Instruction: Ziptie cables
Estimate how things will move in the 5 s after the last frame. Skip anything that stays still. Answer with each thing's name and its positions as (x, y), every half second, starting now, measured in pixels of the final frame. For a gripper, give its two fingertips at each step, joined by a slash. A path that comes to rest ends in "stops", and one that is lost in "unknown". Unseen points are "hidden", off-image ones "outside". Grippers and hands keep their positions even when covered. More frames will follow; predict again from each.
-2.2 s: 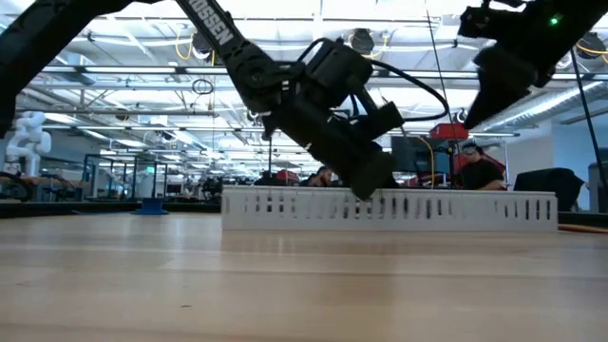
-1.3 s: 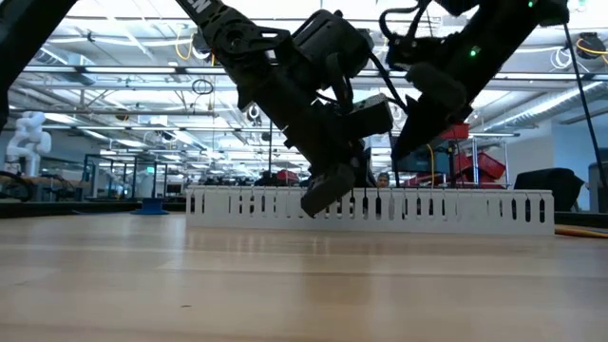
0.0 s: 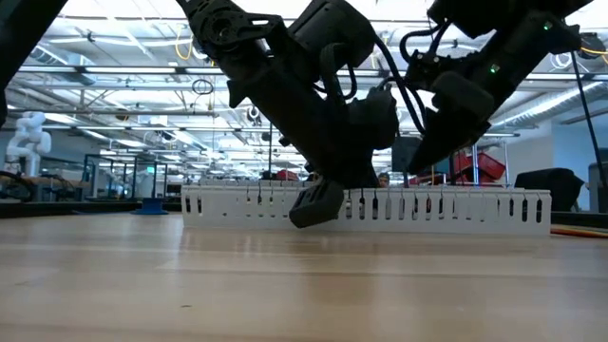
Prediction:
white slotted cable duct: (365, 208) (374, 208) (377, 208) (380, 209) (385, 210) (381, 210) (374, 210) (377, 210) (380, 210) (383, 210) (386, 210)
bundle of colored wires: (439, 221) (447, 221) (450, 221) (453, 222) (457, 222) (453, 222) (447, 222) (449, 222) (451, 222) (455, 222) (458, 222)
robot's left gripper: (371, 240)/(371, 240) (379, 244)/(379, 244) (380, 243)/(379, 246) (389, 235)/(388, 238) (398, 236)/(398, 238) (400, 227)/(401, 228) (395, 181)/(400, 189) (408, 190)/(415, 197) (409, 193)/(410, 194) (411, 232)/(411, 233) (412, 236)/(412, 236)
robot's right gripper: (409, 172)/(409, 172) (387, 188)/(387, 188) (409, 146)/(409, 146) (430, 178)/(430, 178) (428, 170)/(427, 172) (425, 181)/(425, 183) (418, 167)/(418, 169) (418, 166)/(419, 169) (416, 160)/(416, 163) (419, 168)/(420, 172) (415, 188)/(416, 190)

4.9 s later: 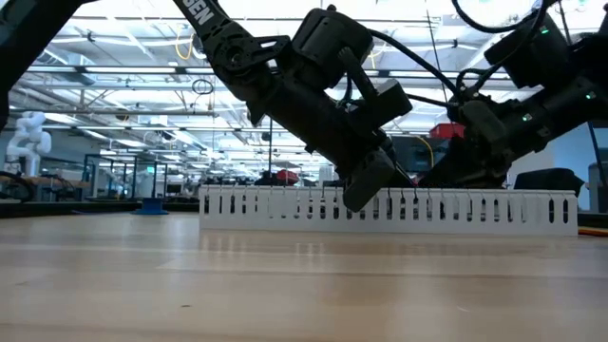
robot's right gripper: (419, 186)/(420, 189) (413, 199)/(414, 200) (415, 176)/(416, 177) (437, 179)/(437, 181) (432, 184)/(433, 186) (429, 199)/(430, 200) (434, 210)/(435, 212) (453, 203)/(454, 204) (438, 191)/(439, 192) (429, 211)/(430, 212) (434, 221)/(435, 221)

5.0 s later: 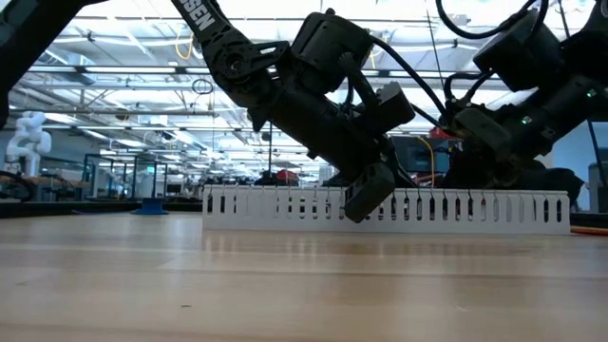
white slotted cable duct: (385, 210) (365, 208) (365, 208) (326, 207) (320, 208) (321, 208) (313, 208) (290, 207) (278, 207) stops
bundle of colored wires: (456, 222) (432, 220) (428, 220) (397, 220) (396, 220) (397, 220) (389, 220) (362, 219) (348, 219) stops
robot's left gripper: (413, 239)/(413, 240) (404, 188)/(405, 190) (381, 195)/(382, 200) (318, 235)/(317, 240) (302, 159)/(302, 163) (253, 126)/(255, 129) (237, 122)/(239, 122) (234, 125)/(237, 125) (232, 113)/(234, 114) (246, 108)/(246, 107) (252, 156)/(250, 152)
robot's right gripper: (434, 221)/(435, 221) (429, 145)/(429, 146) (439, 141)/(439, 142) (449, 157)/(450, 158) (442, 149)/(442, 150) (493, 199)/(493, 199) (481, 213)/(481, 213) (434, 223)/(434, 223) (438, 175)/(439, 175) (382, 153)/(384, 149) (390, 199)/(387, 195)

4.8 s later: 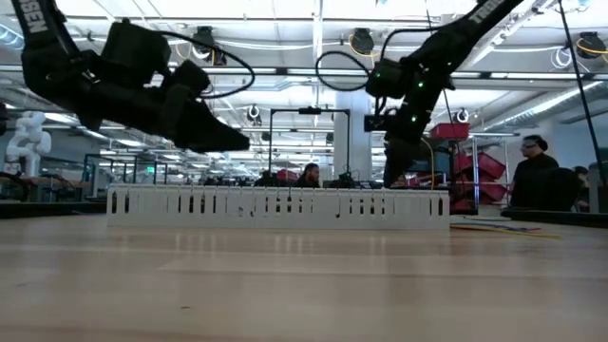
long white duct cover: hidden hidden hidden hidden (396, 179) (431, 212) (439, 221) (439, 221) (441, 221) (444, 221) (455, 221)
robot's left gripper: (249, 142)/(248, 138) (260, 149)/(259, 143) (254, 159)/(257, 156) (254, 159)/(258, 156) (255, 153)/(260, 149) (232, 138)/(239, 132) (245, 122)/(248, 111) (245, 135)/(249, 127) (242, 142)/(247, 135) stops
robot's right gripper: (384, 185)/(384, 179) (392, 219)/(386, 213) (395, 230)/(393, 229) (403, 211)/(402, 212) (414, 170)/(413, 173) (418, 129)/(417, 132) (387, 192)/(395, 194) (382, 223)/(393, 214) (404, 229)/(417, 219) (413, 237)/(428, 234) (416, 234)/(425, 232)

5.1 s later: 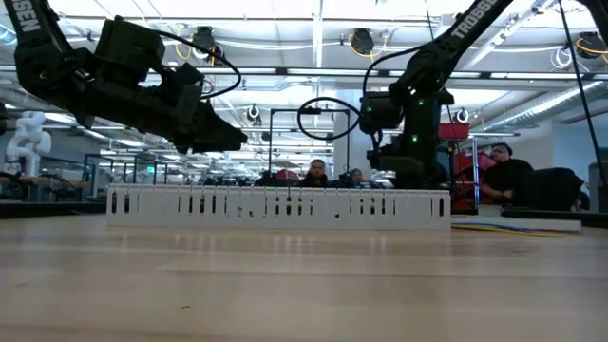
long white duct cover: (458, 220) (472, 178) (472, 151) (460, 146) (449, 149) (438, 145) (428, 139) (408, 153) (418, 192) stops
robot's left gripper: (241, 144)/(247, 137) (241, 145)/(247, 138) (293, 143)/(294, 137) (319, 151)/(323, 138) (343, 114)/(341, 100) (353, 103)/(350, 89) (358, 103)/(353, 89) (367, 98)/(342, 79) (376, 120)/(362, 97) (369, 167)/(372, 148) (334, 126)/(344, 136)
robot's right gripper: (416, 230)/(424, 228) (422, 177)/(428, 179) (429, 147)/(430, 152) (419, 137)/(418, 143) (412, 131)/(409, 138) (413, 130)/(409, 137) (409, 127)/(405, 135) (406, 129)/(404, 134) (404, 131)/(403, 133) (443, 163)/(442, 157) (473, 204)/(470, 193)

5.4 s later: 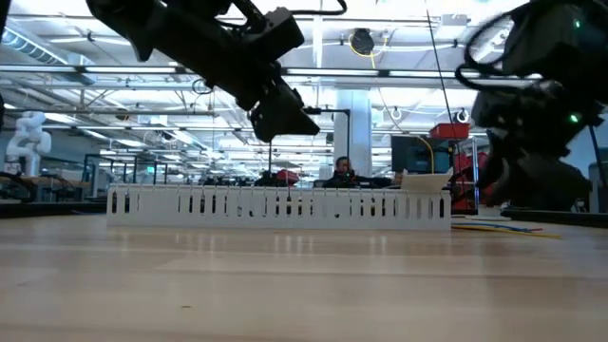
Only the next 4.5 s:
long white duct cover: (418, 192) (418, 192) (417, 192) (422, 177) (436, 139) (451, 130) (454, 134) (446, 134) (438, 134) (427, 136)
robot's left gripper: (304, 103)/(318, 128) (299, 101)/(315, 126) (297, 105)/(312, 130) (294, 105)/(310, 131) (299, 121)/(315, 141) (334, 56)/(352, 71) (347, 62)/(364, 58) (353, 71)/(361, 65) (356, 72)/(357, 71) (350, 80)/(350, 80)
robot's right gripper: (485, 203)/(478, 187) (446, 192)/(439, 170) (427, 215)/(418, 193) (417, 203)/(416, 199) (408, 143)/(407, 142) (439, 107)/(439, 107) (432, 124)/(431, 124) (427, 122)/(426, 122) (421, 121)/(420, 121) (407, 121)/(404, 119)

